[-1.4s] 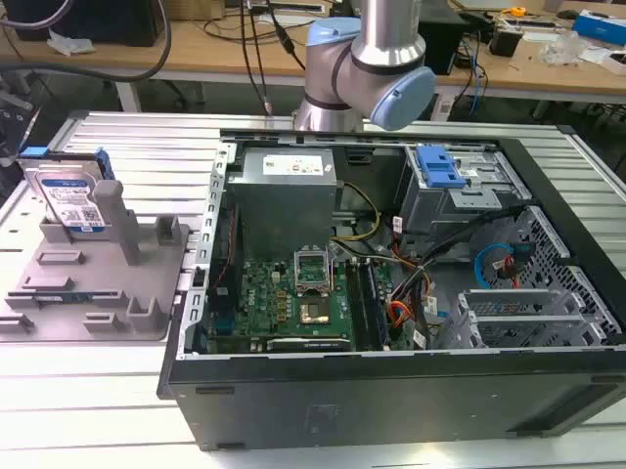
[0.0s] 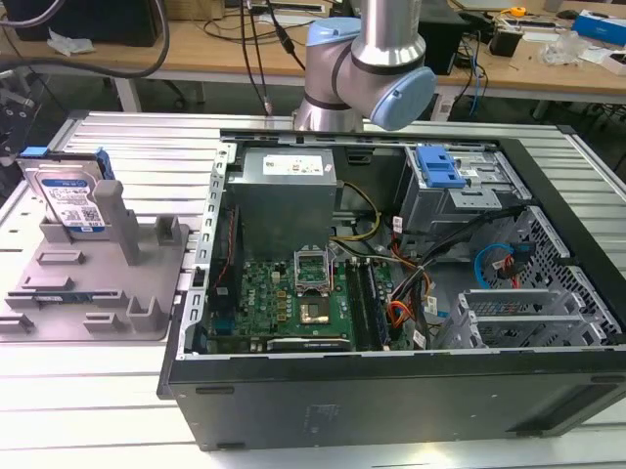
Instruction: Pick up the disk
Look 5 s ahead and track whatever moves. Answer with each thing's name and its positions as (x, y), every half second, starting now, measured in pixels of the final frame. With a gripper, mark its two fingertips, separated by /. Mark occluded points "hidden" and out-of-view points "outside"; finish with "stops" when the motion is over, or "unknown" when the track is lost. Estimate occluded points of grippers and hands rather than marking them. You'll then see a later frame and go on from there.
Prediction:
black two-finger gripper: (9, 163)/(0, 181) (11, 164)/(0, 182) (14, 164)/(0, 183) (18, 165)/(0, 185) (25, 167)/(0, 188) (32, 169)/(0, 192) (39, 172)/(0, 195) (40, 171)/(0, 197) (39, 171)/(0, 198) stops

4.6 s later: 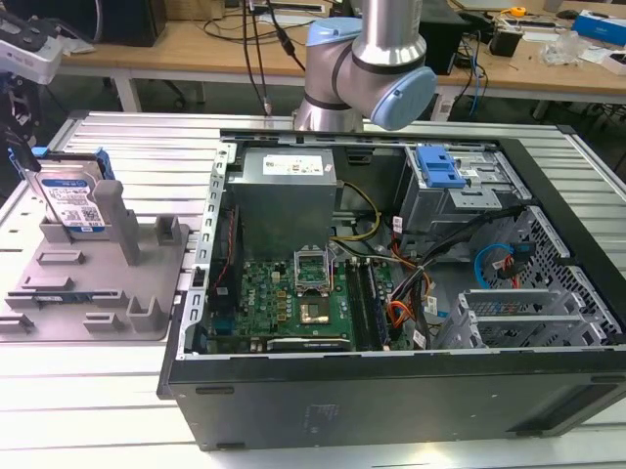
black two-finger gripper: (39, 171)/(0, 199) (40, 172)/(3, 201) (40, 173)/(6, 203) (41, 174)/(9, 206) (41, 176)/(12, 208) (38, 171)/(10, 203) (34, 164)/(7, 196) (29, 158)/(4, 189) (25, 151)/(1, 182) (21, 146)/(0, 178) (16, 143)/(0, 174)

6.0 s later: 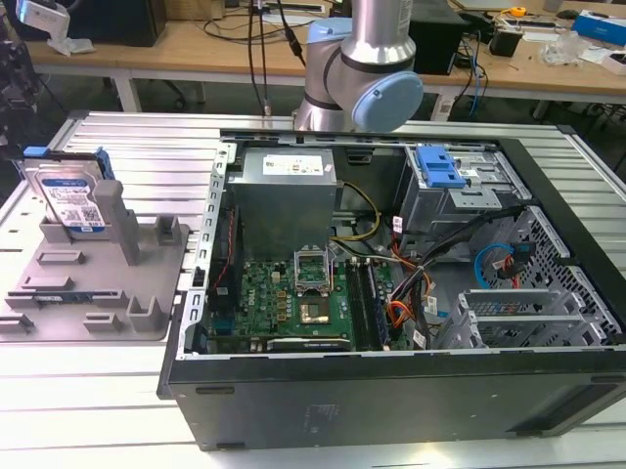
black two-finger gripper: (27, 143)/(4, 170) (31, 144)/(9, 169) (37, 147)/(18, 169) (42, 151)/(26, 171) (46, 155)/(32, 174) (48, 159)/(34, 177) (49, 162)/(36, 181) (51, 166)/(38, 184) (52, 168)/(40, 186) stops

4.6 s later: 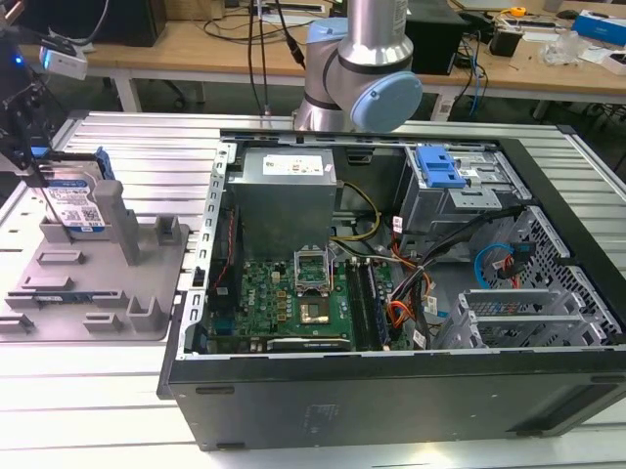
hard disk in blue caddy: (72, 194) (72, 194) (72, 194) (72, 194) (72, 194) (72, 194) (72, 194) (72, 194) (71, 192) (69, 187) (67, 182)
black two-finger gripper: (53, 171)/(43, 188) (52, 173)/(44, 187) (52, 175)/(45, 186) (51, 177)/(46, 186) (51, 177)/(46, 186) (51, 177)/(46, 186) (51, 177)/(46, 186) (51, 177)/(46, 186) (49, 174)/(44, 182) (46, 168)/(41, 177) (43, 163)/(38, 172)

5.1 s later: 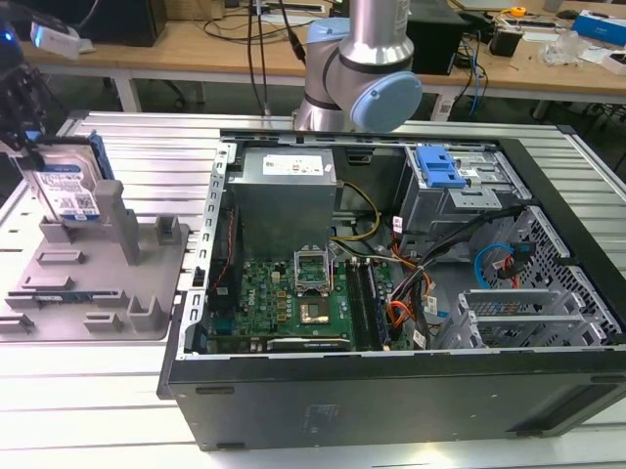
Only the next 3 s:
hard disk in blue caddy: (66, 181) (58, 162) (50, 144) (41, 125) (29, 99) (19, 78) (12, 62)
black two-finger gripper: (42, 162)/(37, 171) (31, 138)/(25, 147) (19, 114)/(14, 123) (8, 90)/(2, 99) outside outside outside

